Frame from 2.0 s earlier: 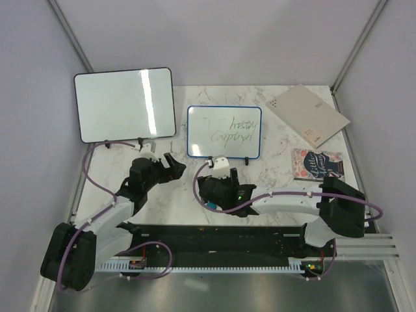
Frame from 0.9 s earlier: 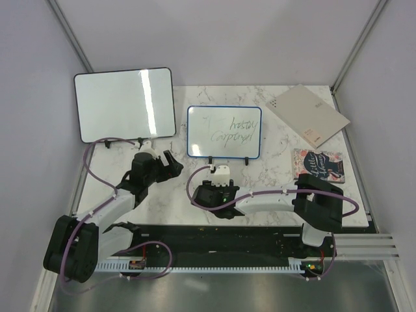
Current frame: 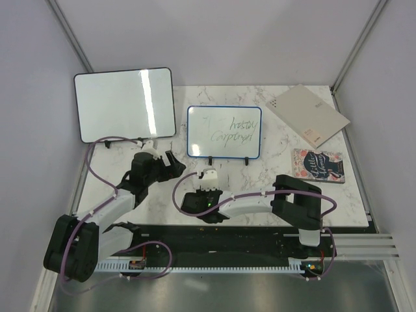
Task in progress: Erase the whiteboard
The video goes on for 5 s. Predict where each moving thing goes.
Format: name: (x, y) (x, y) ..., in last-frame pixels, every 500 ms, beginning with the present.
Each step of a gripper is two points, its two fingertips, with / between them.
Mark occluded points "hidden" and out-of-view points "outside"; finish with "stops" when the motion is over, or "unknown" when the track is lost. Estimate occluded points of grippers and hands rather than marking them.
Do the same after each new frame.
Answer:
blue eraser: hidden hidden hidden hidden hidden hidden hidden (242, 145) (239, 141) (239, 139) (241, 135)
robot's left gripper: (167, 170)/(184, 166) (181, 154)/(196, 153) (185, 150)/(199, 150) (184, 149)/(198, 150) (183, 151)/(198, 152) (179, 148)/(191, 147) (184, 143)/(194, 145) (190, 138)/(196, 138) (193, 123)/(197, 123) (194, 108)/(198, 109) (197, 111)/(198, 111)
robot's right gripper: (210, 199)/(212, 199) (223, 181)/(223, 181) (212, 190)/(220, 188) (209, 193)/(224, 188) (212, 187)/(220, 185) (217, 183)/(217, 183) (229, 168)/(229, 168) (243, 146)/(243, 146) (240, 143)/(240, 143) (240, 140)/(240, 140) (242, 135)/(242, 135)

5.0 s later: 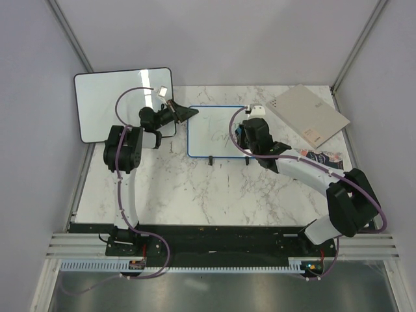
blue eraser: (240, 135) (244, 135) hidden hidden hidden (230, 125) hidden hidden hidden hidden hidden
robot's left gripper: (197, 110)/(198, 111) (197, 114)/(197, 114) (197, 119)/(197, 119) stops
robot's right gripper: (242, 135)/(242, 135) (246, 134)/(246, 134) (246, 134)/(246, 134) (247, 133)/(247, 133) (215, 134)/(215, 134) (239, 123)/(239, 123) (227, 135)/(227, 135) (229, 137)/(229, 137) (248, 133)/(248, 133) (229, 139)/(229, 139) (234, 138)/(234, 138)

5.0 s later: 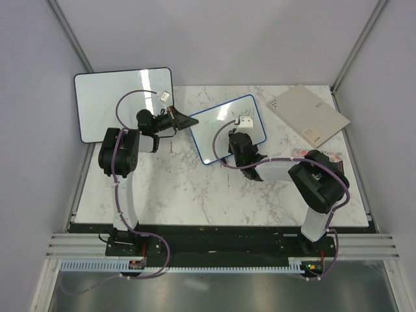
blue eraser: hidden hidden (215, 129) (220, 127) (208, 124) (206, 122) hidden hidden hidden hidden hidden
robot's right gripper: (235, 138)/(235, 138) (218, 136)/(218, 136) (214, 131)/(214, 131) (220, 129)/(220, 129) (207, 123)/(207, 123) (206, 121)/(206, 121) (224, 112)/(224, 112) (260, 112)/(260, 112) (243, 123)/(243, 123) (251, 120)/(251, 120) (251, 123)/(251, 123)

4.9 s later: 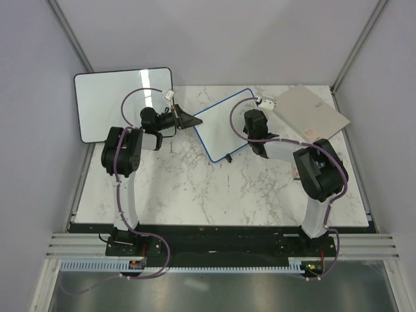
blue eraser: hidden hidden hidden hidden hidden hidden hidden hidden (233, 103) hidden (252, 106)
robot's right gripper: (251, 123)/(251, 123) (239, 134)/(239, 134) (242, 133)/(242, 133) (261, 126)/(261, 126) (251, 118)/(251, 118) (234, 110)/(234, 110) (258, 106)/(258, 106) (238, 108)/(238, 108) (238, 101)/(238, 101) (252, 98)/(252, 98) (248, 108)/(248, 108)

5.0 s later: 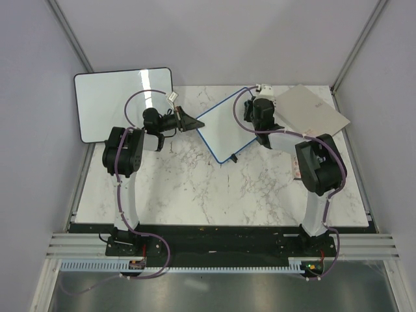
blue-framed whiteboard: (233, 125) (232, 125) (233, 125) (233, 125) (233, 125) (233, 125) (237, 132) (246, 150) (250, 149) (253, 144) (253, 144)
blue eraser: (252, 106) hidden hidden hidden hidden hidden hidden (249, 156) (248, 148) (258, 162) (259, 170)
robot's left gripper: (205, 124)/(205, 124) (204, 124)/(204, 124) (205, 125)/(206, 125) (205, 125)/(206, 125) (205, 125)/(205, 125) (204, 125)/(205, 125) (208, 130)/(208, 130) (214, 137)/(214, 138) (219, 138)/(219, 138) stops
robot's right gripper: (247, 110)/(247, 110) (233, 113)/(233, 113) (247, 101)/(247, 101) (258, 107)/(258, 107) (249, 117)/(249, 117) (232, 128)/(232, 128) (233, 152)/(233, 152) (244, 159)/(244, 159) (242, 145)/(242, 145) (256, 166)/(256, 166) (257, 170)/(257, 170)

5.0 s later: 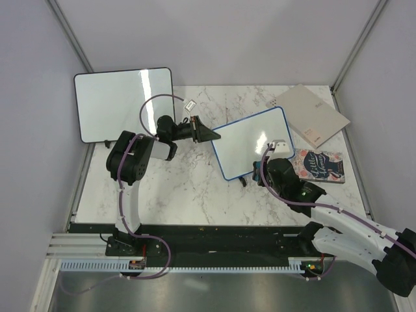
blue eraser: (259, 170) hidden (255, 186) (255, 186) (255, 186) (255, 186) (255, 186) (255, 186) hidden hidden (255, 187)
robot's left gripper: (220, 136)/(220, 136) (220, 138)/(221, 138) (221, 138)/(221, 138) (221, 138)/(221, 139) (221, 138)/(221, 139) (213, 143)/(213, 145) (205, 153)/(206, 154) (205, 184)/(205, 185) (206, 192)/(207, 192) (206, 193)/(207, 194) (212, 185)/(213, 186)
robot's right gripper: (257, 170)/(257, 170) (260, 180)/(263, 180) (254, 178)/(269, 179) (255, 180)/(269, 181) (255, 178)/(270, 179) (250, 180)/(263, 180) (251, 181)/(263, 181) (247, 189)/(250, 188) (241, 190)/(242, 190) (226, 174)/(226, 174) (242, 168)/(246, 167)

